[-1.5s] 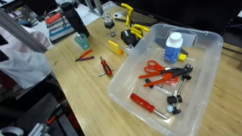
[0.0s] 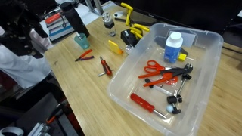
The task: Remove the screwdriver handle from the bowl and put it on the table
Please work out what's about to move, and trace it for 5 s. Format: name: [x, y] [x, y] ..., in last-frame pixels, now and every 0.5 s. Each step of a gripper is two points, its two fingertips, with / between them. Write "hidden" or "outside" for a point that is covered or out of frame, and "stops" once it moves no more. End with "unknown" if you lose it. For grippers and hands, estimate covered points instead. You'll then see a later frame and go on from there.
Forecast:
black robot gripper: [42, 57]/[48, 37] [64, 60]/[73, 37] [87, 63]/[99, 37] [112, 82]/[131, 59] [127, 93]/[150, 71] [127, 93]/[150, 71] [125, 94]/[147, 72] [120, 93]/[141, 72] [119, 86]/[138, 66] [119, 82]/[138, 62] [119, 82]/[138, 63]

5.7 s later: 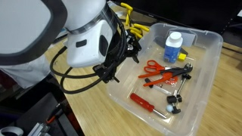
red screwdriver handle: [146, 105] [146, 105] [146, 105] [146, 105] [146, 105] [147, 105] [148, 107] [149, 107] [149, 107] [149, 109] [149, 110]
black robot gripper: [119, 82]/[138, 63] [119, 86]/[139, 67] [131, 90]/[150, 70] [144, 93]/[163, 73] [142, 94]/[161, 75] [140, 100]/[157, 81] [141, 104]/[156, 86] [141, 106]/[155, 89] [141, 107]/[153, 93] [141, 108]/[150, 97] [140, 110]/[147, 101]

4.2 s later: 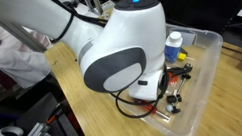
red screwdriver handle: [150, 108] [149, 109] [148, 111] [148, 113] [149, 113] [150, 113] [150, 114] [154, 110] [163, 102] [176, 80] [167, 56]
clear plastic bin: [166, 78] [166, 79] [166, 81] [167, 82] [171, 83] [178, 86] [183, 88] stops
white bottle with blue label: [173, 48] [173, 49] [173, 50] [174, 51] [180, 52] [192, 55] [202, 59] [202, 59] [200, 61] stops
red-handled pliers: [167, 74] [167, 76] [167, 77] [167, 78] [172, 79] [180, 82] [185, 86] [185, 86] stops
red scissors: [158, 68] [157, 69] [157, 70] [157, 71] [162, 71] [170, 73] [175, 75] stops
black and silver articulated mount: [178, 95] [177, 97] [176, 99] [176, 100] [179, 102] [182, 106] [184, 110] stops
small yellow-handled key: [184, 57] [184, 58] [184, 60] [185, 61] [191, 62] [203, 68] [212, 73] [211, 74] [209, 75] stops
small bag with red contents: [170, 80] [170, 82] [170, 83] [170, 84] [174, 85] [180, 90] [185, 93] stops
black T-handle tool: [156, 87] [155, 88] [155, 89] [155, 90] [158, 91] [162, 93] [165, 94] stops
black robot gripper: [141, 108]/[151, 95] [141, 109]/[149, 99] [140, 110]/[146, 102] [139, 111]/[143, 105] [140, 111]/[145, 105] [142, 110]/[147, 105] [142, 109]/[148, 104] [146, 105]/[152, 101] [154, 97]/[160, 92] [164, 74]/[169, 68] [153, 52]/[158, 46]

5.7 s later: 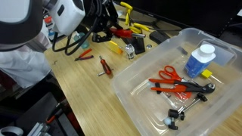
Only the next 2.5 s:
red screwdriver handle: [126, 34] [104, 46] [89, 60] [88, 64] [87, 67] [86, 69]
black robot gripper: [116, 36]/[121, 29] [95, 47]/[101, 41] [81, 60]/[86, 55] [81, 63]/[87, 57] [80, 66]/[88, 60] [80, 68]/[88, 61]

